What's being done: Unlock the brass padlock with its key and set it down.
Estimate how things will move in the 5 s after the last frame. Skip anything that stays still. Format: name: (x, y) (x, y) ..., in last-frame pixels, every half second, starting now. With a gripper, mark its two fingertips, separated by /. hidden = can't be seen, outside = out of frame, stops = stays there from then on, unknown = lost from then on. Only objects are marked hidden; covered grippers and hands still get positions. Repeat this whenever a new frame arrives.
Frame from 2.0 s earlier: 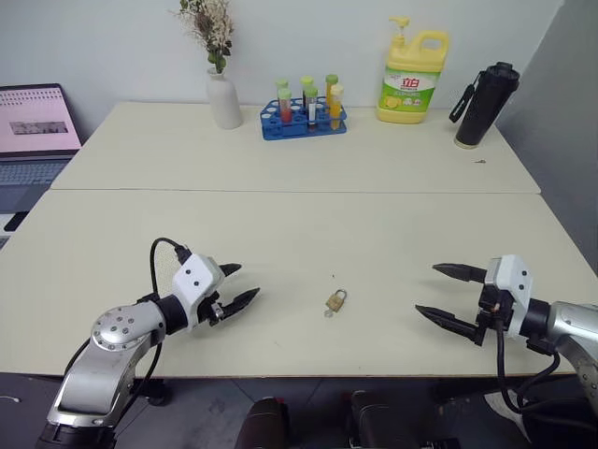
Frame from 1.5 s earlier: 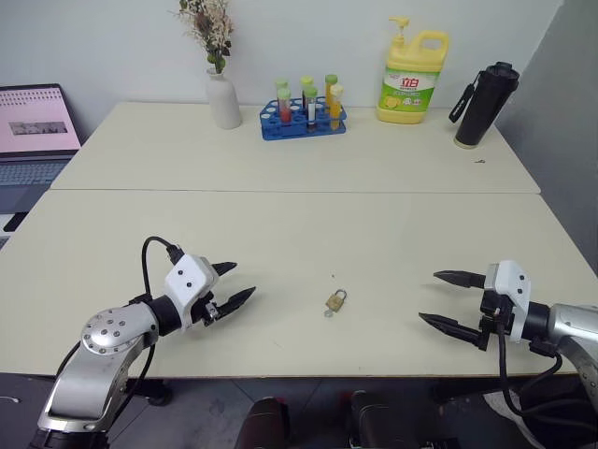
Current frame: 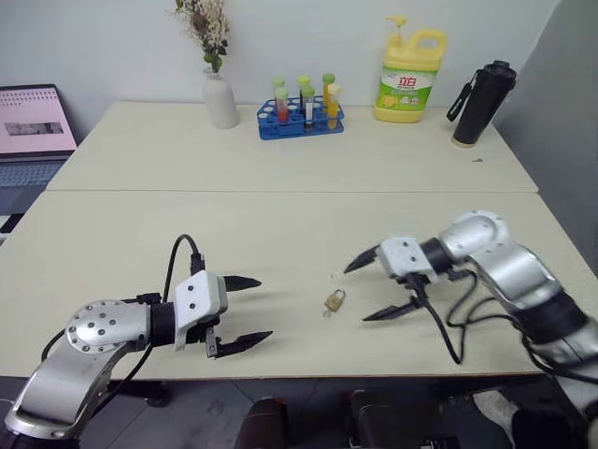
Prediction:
brass padlock: (336, 300) (336, 300) (336, 300) (336, 298) (343, 292) (379, 278) (388, 274) (388, 274) (388, 274) (386, 265) (378, 240)
small silver key: (329, 312) (329, 312) (329, 312) (328, 309) (333, 300) (365, 278) (374, 275) (374, 275) (374, 275) (373, 265) (364, 239)
left gripper: (262, 283)/(273, 331) (258, 288)/(272, 336) (255, 292)/(270, 340) (255, 288)/(272, 336) (260, 281)/(277, 329) (277, 272)/(292, 318) (283, 270)/(297, 315) (285, 268)/(298, 314) (290, 276)/(302, 324) (289, 269)/(304, 314) (293, 225)/(312, 262)
right gripper: (343, 273)/(363, 320) (331, 283)/(354, 322) (318, 293)/(345, 325) (324, 294)/(339, 311) (336, 289)/(345, 298) (373, 273)/(374, 284) (385, 261)/(380, 284) (384, 254)/(378, 283) (379, 266)/(377, 286) (378, 258)/(376, 271) (371, 230)/(367, 246)

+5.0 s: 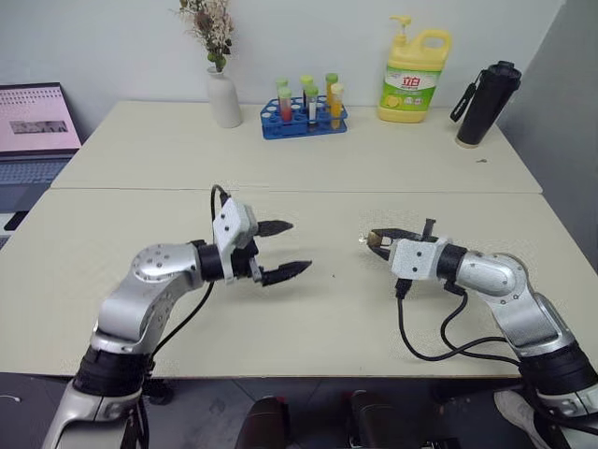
brass padlock: (378, 240) (369, 237) (361, 234) (358, 234) stops
small silver key: (364, 239) (355, 237) (345, 234) (342, 234) (339, 234) stops
left gripper: (293, 225)/(312, 262) (312, 217)/(328, 252) (330, 208)/(344, 242) (334, 211)/(345, 242) (334, 218)/(343, 243) (334, 225)/(341, 244) (336, 227)/(341, 239) (343, 232)/(343, 235) (341, 234)/(341, 236) (340, 230)/(343, 238) (339, 225)/(345, 241)
right gripper: (371, 230)/(367, 246) (362, 227)/(359, 243) (353, 224)/(351, 239) (350, 224)/(348, 239) (348, 224)/(347, 239) stops

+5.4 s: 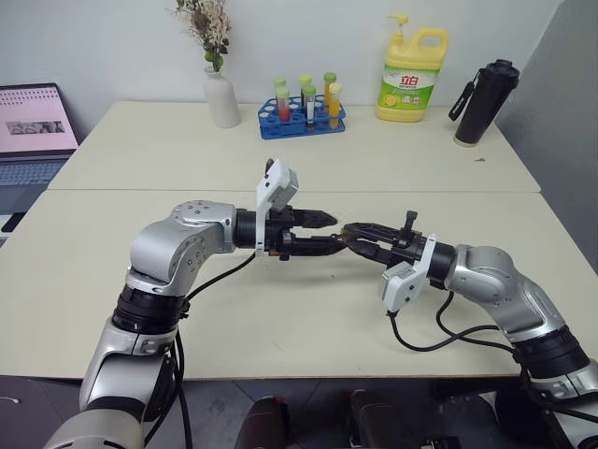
brass padlock: (354, 236) (355, 236) (355, 236) (356, 236) (354, 236) (352, 243) (351, 249) (350, 255) (350, 257) (350, 260) (342, 263)
small silver key: (337, 237) (338, 237) (338, 237) (338, 237) (336, 237) (335, 242) (333, 248) (333, 252) (332, 253) (332, 255) (326, 260)
left gripper: (338, 221)/(348, 244) (346, 228)/(350, 242) (351, 232)/(352, 239) (351, 233)/(352, 240) (348, 233)/(350, 240) (347, 239)/(349, 246) (346, 245)/(347, 253) (345, 249)/(347, 257) (344, 250)/(346, 259) (344, 251)/(346, 260) (337, 257)/(339, 265)
right gripper: (344, 226)/(345, 243) (343, 226)/(344, 244) (343, 226)/(344, 244) (376, 222)/(370, 250) (368, 238)/(365, 248) (360, 241)/(360, 245) (361, 244)/(361, 247) (359, 254)/(359, 257) (362, 260)/(362, 263) (365, 265)/(365, 269) (388, 253)/(385, 277)

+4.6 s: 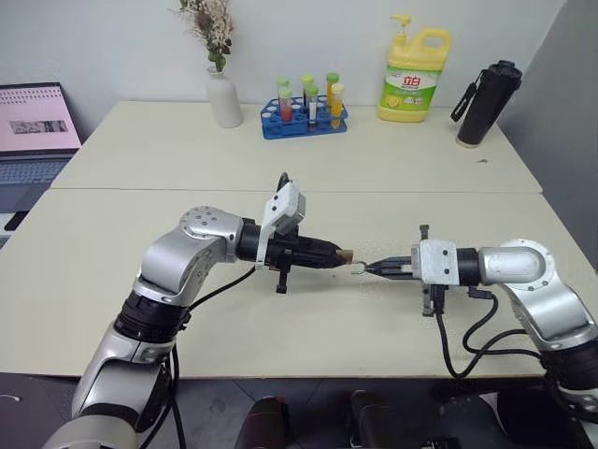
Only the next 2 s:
brass padlock: (349, 260) (342, 265) (339, 272) stops
small silver key: (332, 255) (326, 263) (325, 270) stops
left gripper: (344, 252)/(346, 260) (336, 259)/(339, 267) (336, 264)/(340, 275) (319, 257)/(327, 279) (274, 246)/(285, 283)
right gripper: (365, 267)/(365, 270) (387, 252)/(381, 282) (383, 254)/(373, 300) (388, 259)/(379, 304) (396, 254)/(389, 299)

